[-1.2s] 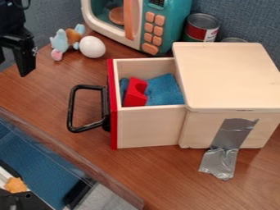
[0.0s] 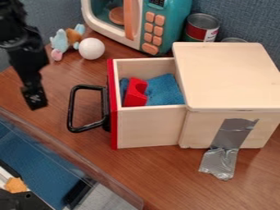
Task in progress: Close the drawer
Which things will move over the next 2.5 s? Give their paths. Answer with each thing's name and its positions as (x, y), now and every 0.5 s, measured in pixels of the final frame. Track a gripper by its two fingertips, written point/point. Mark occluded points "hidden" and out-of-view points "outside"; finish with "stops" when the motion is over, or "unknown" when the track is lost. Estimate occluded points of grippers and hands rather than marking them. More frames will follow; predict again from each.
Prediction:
wooden drawer with red front and black handle: (143, 102) (144, 102) (151, 102) (171, 100) (192, 100) (210, 99)
black robot gripper: (39, 108)/(35, 95) (57, 121)/(53, 108) (68, 129)/(65, 116) (90, 123)/(87, 110) (111, 124)/(108, 112) (129, 118)/(126, 107)

